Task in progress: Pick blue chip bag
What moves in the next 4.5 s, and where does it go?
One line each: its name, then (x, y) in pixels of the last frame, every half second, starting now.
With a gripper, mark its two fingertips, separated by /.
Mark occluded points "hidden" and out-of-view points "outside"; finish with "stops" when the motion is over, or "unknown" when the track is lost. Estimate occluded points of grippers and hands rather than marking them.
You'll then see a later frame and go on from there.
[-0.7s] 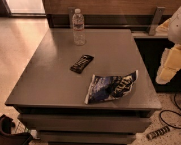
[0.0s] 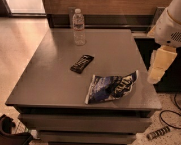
blue chip bag: (111, 88) (110, 88) (111, 87) (113, 86) (114, 86) (114, 85) (114, 85) (114, 85) (114, 85) (115, 78)
robot gripper: (152, 82)/(148, 35) (133, 93)/(132, 50) (123, 99)/(123, 61) (117, 104)/(116, 70) (114, 102)/(113, 75) (113, 98)/(113, 79) (111, 94)/(113, 82) (111, 94)/(113, 82) (111, 94)/(113, 82) (112, 88)/(114, 76)

